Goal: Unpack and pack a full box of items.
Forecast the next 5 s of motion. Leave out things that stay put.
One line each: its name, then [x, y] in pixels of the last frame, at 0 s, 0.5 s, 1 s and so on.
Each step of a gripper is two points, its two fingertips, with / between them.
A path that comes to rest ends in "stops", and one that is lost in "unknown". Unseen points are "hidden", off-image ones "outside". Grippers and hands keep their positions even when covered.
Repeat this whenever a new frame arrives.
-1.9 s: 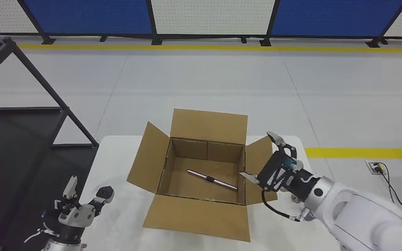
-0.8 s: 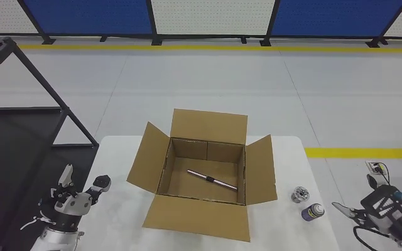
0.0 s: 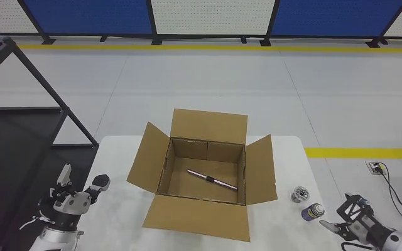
blue spray can: [313, 212] [313, 212] [313, 212] [313, 212] [313, 212] [328, 183] [306, 174] [275, 176] hidden hidden hidden
robot's right gripper: [320, 225]/[349, 195] [310, 227]/[335, 204] [305, 226]/[329, 205] [302, 224]/[327, 204] [308, 213]/[318, 206] [322, 186]/[332, 176] [296, 179]/[305, 164] [277, 186]/[285, 170] [207, 169]/[211, 155] [196, 165]/[200, 152] [189, 170]/[193, 159]

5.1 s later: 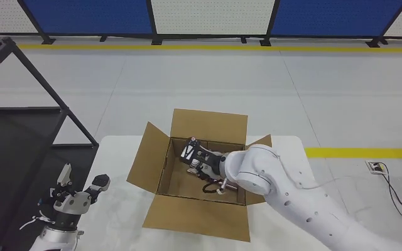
robot's left gripper: [107, 177]/[65, 165] [107, 177]/[65, 165] [107, 177]/[65, 165] [107, 177]/[65, 165] [107, 177]/[65, 165] [107, 177]/[65, 165] [107, 177]/[65, 165] [110, 175]/[73, 162] [121, 183]/[92, 169] [121, 184]/[91, 171] [126, 189]/[99, 175]
robot's right gripper: [190, 168]/[195, 158] [189, 164]/[196, 156] [193, 164]/[200, 156] [192, 163]/[199, 156] [192, 162]/[199, 156] [183, 166]/[206, 148] [179, 167]/[203, 143] [206, 178]/[233, 144] [247, 173]/[282, 152] [247, 173]/[283, 152] [266, 180]/[305, 160]

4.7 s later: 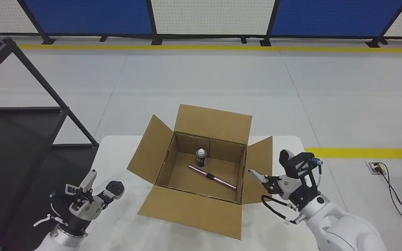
round silver metal part: hidden hidden [300, 195] [300, 195] [301, 194] [317, 186] [326, 170] [309, 160] [280, 157] [248, 154] [214, 155]
robot's left gripper: [121, 184]/[91, 171] [128, 189]/[101, 174] [126, 185]/[90, 167] [126, 185]/[89, 166] [125, 185]/[88, 165] [126, 184]/[90, 164] [122, 181]/[82, 163] [106, 178]/[62, 162] [106, 176]/[70, 160] [105, 179]/[69, 163] [110, 179]/[76, 163]
robot's right gripper: [247, 173]/[283, 152] [294, 192]/[335, 177] [287, 209]/[319, 199] [289, 197]/[321, 198] [288, 193]/[311, 193] [302, 185]/[316, 186] [320, 164]/[341, 162] [311, 159]/[332, 154] [274, 161]/[295, 148] [227, 160]/[243, 142] [203, 167]/[217, 149]

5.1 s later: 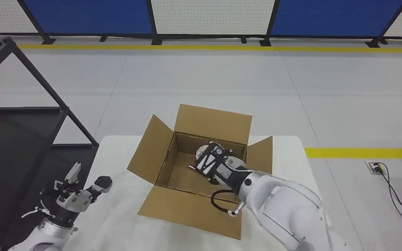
robot's left gripper: [110, 179]/[76, 163] [104, 179]/[69, 163] [107, 177]/[73, 160] [106, 176]/[71, 160] [107, 176]/[73, 160] [107, 177]/[73, 161] [108, 178]/[74, 163] [106, 179]/[71, 164] stops
robot's right gripper: [197, 163]/[210, 146] [201, 165]/[214, 153] [202, 163]/[215, 153] [198, 162]/[212, 157] [204, 158]/[218, 155] [208, 163]/[222, 160] [209, 165]/[224, 162] [209, 165]/[223, 162] [209, 165]/[223, 163] [206, 166]/[227, 162] [200, 164]/[233, 159]

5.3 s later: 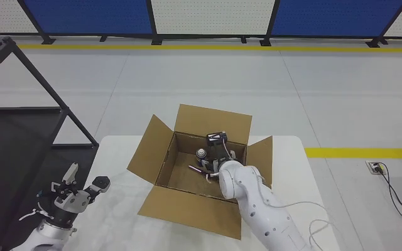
robot's left gripper: [107, 179]/[73, 164] [117, 181]/[87, 165] [118, 180]/[90, 164] [119, 173]/[102, 161] [127, 169]/[128, 170] [134, 164]/[137, 166] [134, 163]/[135, 163] [134, 171]/[134, 171] [133, 177]/[133, 177] [132, 178]/[132, 180] [116, 176]/[98, 172]
robot's right gripper: [199, 162]/[233, 155] [202, 169]/[235, 150] [253, 168]/[286, 162] [257, 171]/[286, 174] [256, 172]/[285, 175] [257, 169]/[284, 173] [256, 168]/[283, 171] [255, 167]/[281, 169] [257, 161]/[281, 165] [265, 161]/[281, 165] [261, 161]/[265, 165]

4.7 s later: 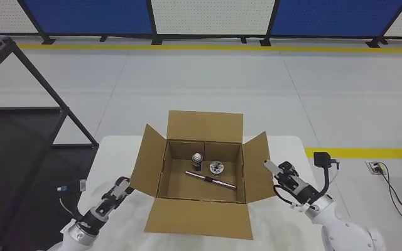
robot's left gripper: [129, 180]/[127, 182] [113, 174]/[88, 167] [113, 176]/[88, 167] [127, 177]/[103, 161] [142, 176]/[121, 157] [155, 173]/[145, 150] [168, 173]/[167, 147] [167, 170]/[165, 145] [175, 178]/[178, 154] [184, 182]/[195, 158] [184, 185]/[198, 161]
robot's right gripper: [265, 161]/[281, 166] [251, 160]/[250, 163] [242, 162]/[242, 164] [220, 156]/[226, 163] [211, 157]/[222, 166] [214, 156]/[223, 167] [218, 155]/[226, 165] [218, 155]/[226, 165] [208, 163]/[222, 170] [209, 166]/[222, 173] [208, 169]/[220, 175]

